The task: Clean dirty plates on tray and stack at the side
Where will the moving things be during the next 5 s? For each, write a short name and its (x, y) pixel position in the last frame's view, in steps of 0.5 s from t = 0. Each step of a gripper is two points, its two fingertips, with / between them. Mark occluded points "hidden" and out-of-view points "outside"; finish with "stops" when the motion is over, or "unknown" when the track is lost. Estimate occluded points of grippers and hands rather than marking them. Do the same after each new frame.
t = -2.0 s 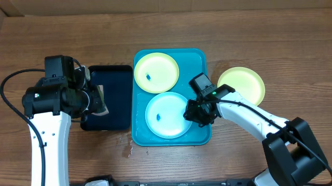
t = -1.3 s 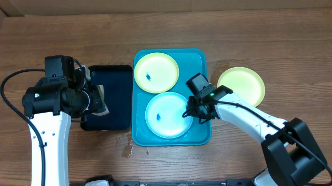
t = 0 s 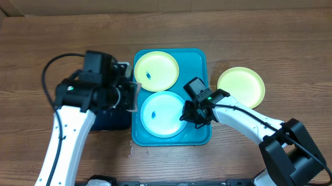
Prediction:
green and pink sponge: (132, 97) (149, 106) (148, 110) (148, 110) (149, 112) (151, 116) (162, 118) (167, 109) (156, 108) (160, 113) (159, 113)
robot's left gripper: (131, 99)/(131, 99) (148, 107)/(149, 107) (150, 108)/(150, 108) (150, 107)/(150, 107) (150, 110)/(151, 110) (151, 114)/(151, 114) (161, 115)/(161, 115) (168, 113)/(169, 113) (155, 106)/(156, 106) (158, 114)/(158, 114) (174, 117)/(174, 117)

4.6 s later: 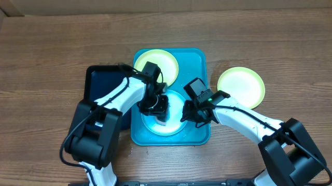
green and pink sponge: (162, 115) (158, 113) (154, 111) (161, 111) (169, 110) (155, 103) (147, 110) (137, 105) (126, 99) (119, 100) (118, 103)
robot's left gripper: (164, 115)/(164, 115) (172, 113)/(173, 113) (155, 105)/(155, 105) (157, 111)/(157, 111) (172, 108)/(172, 108) (152, 105)/(153, 105) (153, 111)/(153, 112) (173, 118)/(173, 118) (136, 93)/(136, 93) (119, 100)/(119, 100) (119, 105)/(119, 105)

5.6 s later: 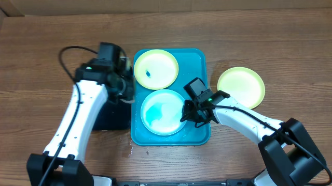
light blue plate: (164, 112) (164, 112) (164, 112) (164, 113) (163, 113) (164, 113) (165, 113) (165, 111) (160, 100) (133, 83) (104, 83)
green and pink sponge: (127, 90) (143, 98) (159, 105) (169, 112) (156, 115) (168, 119) (147, 112) (111, 105) (95, 114) (97, 118) (110, 121)
robot's left gripper: (130, 92)/(130, 92) (158, 107)/(158, 107) (176, 116)/(176, 116) (165, 112)/(165, 112) (153, 113)/(153, 113) (171, 119)/(171, 119) (153, 104)/(153, 104) (110, 108)/(110, 108) (91, 114)/(91, 114) (98, 119)/(98, 119) (112, 124)/(112, 124)
robot's right gripper: (188, 116)/(188, 116) (188, 116)/(188, 116) (188, 117)/(189, 117) (188, 116)/(188, 116) (188, 116)/(188, 116) (188, 116)/(189, 117) (185, 116)/(192, 118) (188, 118)/(188, 118) (185, 102)/(185, 102) (160, 88)/(160, 88) (134, 80)/(134, 80)

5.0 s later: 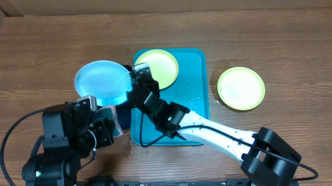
light blue plate: (104, 83) (95, 70) (86, 58) (82, 53) (90, 55) (108, 59) (141, 62) (234, 58) (247, 76) (243, 87) (241, 88)
robot's right gripper: (134, 80)/(134, 80) (119, 55)/(119, 55) (120, 52)/(120, 52) (120, 52)/(120, 52) (120, 53)/(120, 53) (129, 73)/(129, 73) (171, 59)/(171, 59) (258, 71)/(258, 71) (269, 93)/(269, 93) (254, 94)/(271, 108) (226, 88)/(243, 99)

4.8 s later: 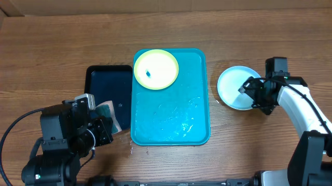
yellow plate with blue stain: (156, 69) (156, 69) (156, 69) (156, 69) (155, 69) (157, 76) (157, 76) (157, 76) (157, 76) (157, 77) (161, 84)
robot's right gripper: (241, 91)/(259, 106) (191, 80)/(209, 84) (171, 75)/(188, 75) (171, 69)/(184, 69) (179, 73)/(180, 73) (188, 76)/(188, 76) (185, 81)/(186, 81) (172, 63)/(184, 63) (173, 73)/(186, 74) (181, 77)/(181, 77) (187, 83)/(187, 83)

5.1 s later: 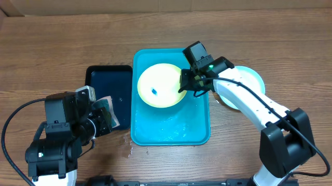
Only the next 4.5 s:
yellow plate with blue stain: (162, 85) (167, 90) (170, 94) (170, 94) (171, 94) (171, 94) (171, 94) (168, 94) (163, 94) (163, 94)
green and pink sponge: (105, 113) (105, 113) (107, 112) (109, 105) (112, 97) (113, 99) (111, 99) (111, 102) (112, 106) (113, 105)
robot's left gripper: (108, 115)/(108, 115) (108, 115)/(108, 115) (110, 114)/(110, 114) (111, 103)/(111, 103) (110, 92)/(111, 92) (114, 98)/(114, 98) (112, 100)/(112, 100) (105, 92)/(105, 92) (113, 104)/(113, 104) (107, 103)/(112, 101)
robot's right gripper: (188, 85)/(188, 85) (192, 94)/(192, 94) (188, 99)/(201, 104) (184, 101)/(205, 108) (184, 104)/(206, 112) (185, 106)/(207, 113) (185, 99)/(200, 104) (192, 94)/(197, 95) (187, 97)/(188, 97) (187, 97)/(189, 98)

